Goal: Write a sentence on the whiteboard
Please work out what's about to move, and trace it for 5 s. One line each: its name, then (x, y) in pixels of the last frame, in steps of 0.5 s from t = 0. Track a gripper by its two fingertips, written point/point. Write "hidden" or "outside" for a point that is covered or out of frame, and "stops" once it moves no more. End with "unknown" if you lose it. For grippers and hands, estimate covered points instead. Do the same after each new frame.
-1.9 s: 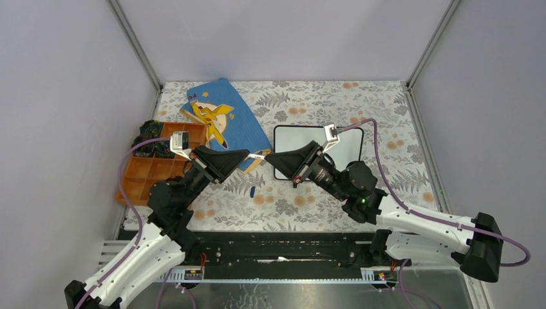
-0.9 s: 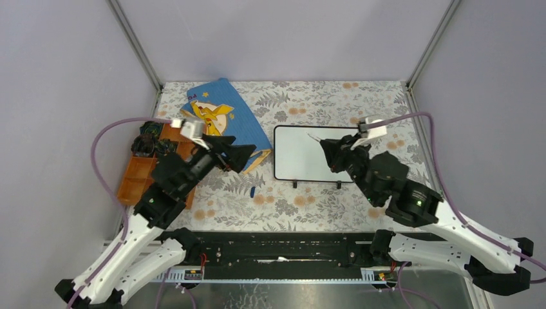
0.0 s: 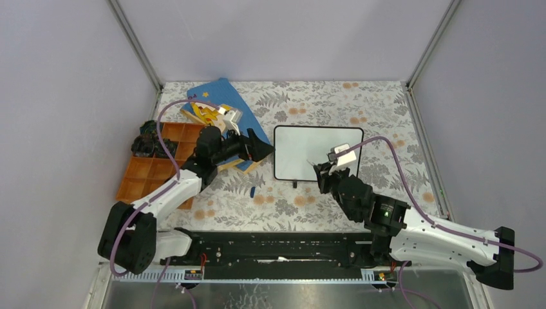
white marker pen: (318, 168) (310, 167) (310, 165) (308, 167) (301, 168) (296, 168) (294, 167) (293, 164) (293, 161) (293, 157) (294, 152)
robot's left gripper: (261, 143)/(274, 147) (259, 135)/(266, 135) (231, 119)/(245, 115) (255, 138)/(265, 139) (271, 151)/(276, 154) (275, 152)/(277, 154) stops
robot's right gripper: (315, 165)/(318, 164) (307, 166)/(309, 165) (311, 164)/(313, 163) (309, 165)/(311, 164) (301, 167)/(303, 166) (295, 167)/(298, 166) (294, 165)/(296, 164) (293, 163)/(295, 162) (292, 158)/(295, 157) (291, 155)/(294, 154) (295, 149)/(297, 148)

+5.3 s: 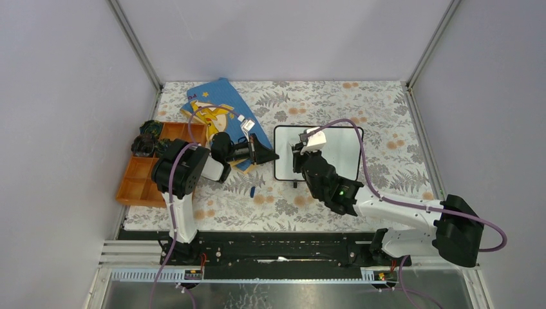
white marker pen: (294, 149) (294, 146) (295, 145) (296, 147) (298, 148) (300, 146) (302, 145) (302, 145) (297, 150) (301, 151) (306, 150)
robot's right gripper: (294, 146)/(296, 146) (293, 143)/(295, 142) (294, 141)/(296, 141) (296, 145)/(298, 144) (299, 145)/(301, 145) (301, 143)/(303, 143) (302, 143)/(305, 143) (301, 143)/(304, 143) (297, 148)/(299, 148) (295, 153)/(297, 153) (310, 147)/(312, 147)

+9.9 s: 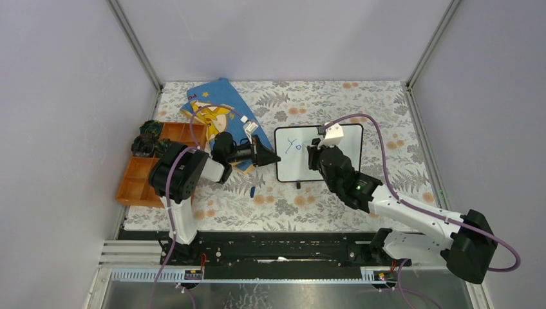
white marker pen: (311, 149) (311, 149) (312, 152) (314, 153) (316, 154) (318, 152) (317, 149) (319, 147) (326, 146) stops
robot's right gripper: (309, 146)/(312, 146) (311, 147)/(313, 146) (312, 150)/(314, 150) (314, 152)/(316, 152) (316, 152)/(318, 152) (318, 149)/(320, 149) (317, 147)/(320, 147) (317, 145)/(320, 144) (321, 144)/(324, 144) (333, 146)/(336, 146) (331, 142)/(334, 142)

